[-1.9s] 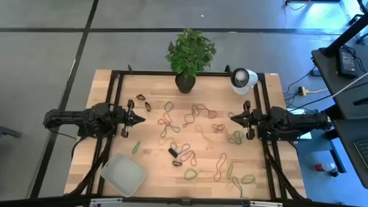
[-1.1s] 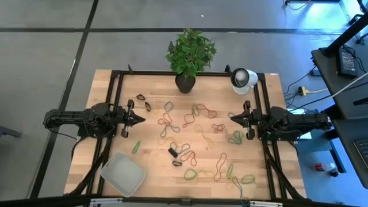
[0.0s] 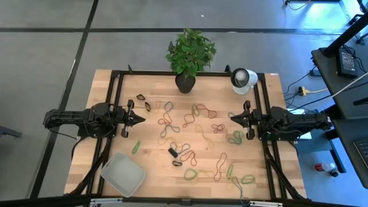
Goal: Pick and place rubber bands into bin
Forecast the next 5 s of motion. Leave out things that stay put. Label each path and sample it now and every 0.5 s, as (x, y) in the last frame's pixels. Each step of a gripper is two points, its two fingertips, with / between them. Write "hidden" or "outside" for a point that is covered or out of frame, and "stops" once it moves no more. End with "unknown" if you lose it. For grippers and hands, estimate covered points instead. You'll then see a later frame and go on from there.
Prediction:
red rubber band: (218, 128) (218, 128) (218, 128) (218, 128) hidden hidden hidden hidden hidden (172, 141) (154, 158)
robot's right gripper: (231, 119)/(231, 118) (231, 119)/(231, 118) (231, 118)/(231, 117) (223, 110)/(223, 110) (220, 115)/(220, 115) (220, 127)/(224, 124) (221, 128)/(222, 127) (217, 127)/(217, 127) (199, 126)/(199, 126) (168, 139)/(168, 139) (136, 168)/(136, 168)

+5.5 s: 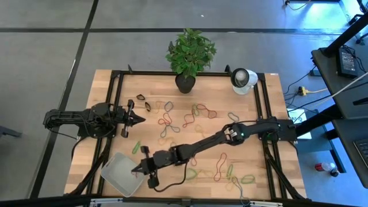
robot's left gripper: (146, 120)/(146, 120) (146, 120)/(146, 120) (146, 120)/(146, 120) (146, 120)/(146, 120) (146, 120)/(146, 120) (146, 120)/(146, 120) (145, 120)/(145, 120) (146, 109)/(146, 109) (146, 109)/(146, 109) (151, 108)/(151, 108) (151, 119)/(152, 120)
robot's right gripper: (133, 172)/(133, 172) (136, 174)/(135, 170) (138, 165)/(137, 161) (145, 163)/(145, 163) (178, 141)/(178, 140) (200, 136)/(200, 136) (201, 137)/(201, 137) (201, 134)/(201, 134) (212, 129)/(212, 129) (216, 125)/(216, 125) (218, 127)/(218, 127)

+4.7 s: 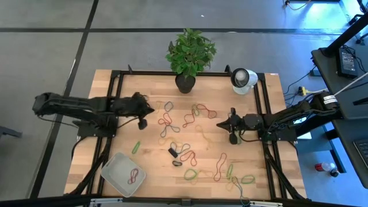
green rubber band: (136, 148) (136, 148) (136, 148) (136, 148) (136, 148) hidden hidden hidden hidden hidden (135, 171)
robot's left gripper: (155, 111)/(155, 111) (144, 128)/(146, 129) (137, 137)/(143, 141) (135, 140)/(140, 144) (136, 143)/(139, 145) (137, 141)/(137, 141) (139, 151)/(139, 151) (133, 169)/(133, 169) (128, 169)/(131, 171) (128, 162)/(132, 164) (144, 132)/(147, 134)

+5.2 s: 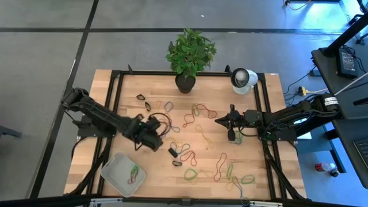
blue rubber band: hidden hidden hidden hidden hidden hidden (214, 114) (197, 115) (188, 122) stops
robot's left gripper: (156, 129)/(157, 131) (167, 120)/(167, 120) (163, 117)/(163, 117) (158, 112)/(158, 112) (157, 113)/(157, 113) (159, 113)/(159, 115) (171, 112)/(172, 118) (184, 111)/(185, 117) (188, 117)/(189, 123) stops
robot's right gripper: (215, 121)/(215, 121) (215, 122)/(215, 121) (214, 121)/(214, 121) (237, 116)/(238, 116) (237, 117)/(241, 116) (233, 116)/(233, 115) (207, 107)/(207, 107) (196, 114)/(196, 114) (190, 118)/(190, 118) (193, 122)/(193, 122) (190, 124)/(190, 124)

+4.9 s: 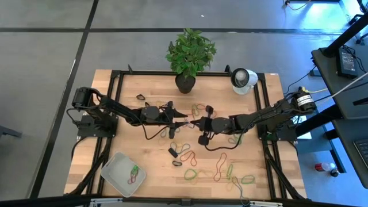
blue rubber band: (189, 124) (188, 124) (183, 126) (171, 129) (164, 132) hidden hidden hidden hidden (127, 171) (127, 171)
robot's left gripper: (188, 117)/(188, 122) (189, 119)/(189, 122) (188, 123)/(188, 123) (181, 126)/(181, 126) (156, 140)/(156, 140) (134, 168)/(134, 168) (121, 174)/(121, 175) (120, 173)/(124, 177) (125, 159)/(128, 162) (141, 124)/(144, 127) (139, 94)/(143, 96)
robot's right gripper: (191, 123)/(191, 123) (190, 124)/(190, 124) (190, 126)/(191, 122) (197, 121)/(199, 115) (200, 117)/(202, 112) stops

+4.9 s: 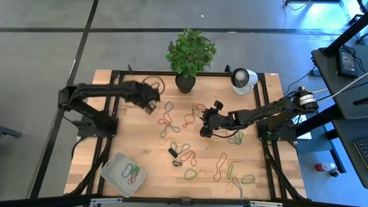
robot's left gripper: (140, 98)/(143, 101) (138, 92)/(141, 93) (139, 97)/(142, 99) (141, 99)/(141, 99) (142, 100)/(143, 101) (140, 99)/(144, 101) (138, 99)/(143, 102) (140, 97)/(145, 101) (135, 115)/(140, 120) (122, 147)/(127, 152) (121, 166)/(127, 170)

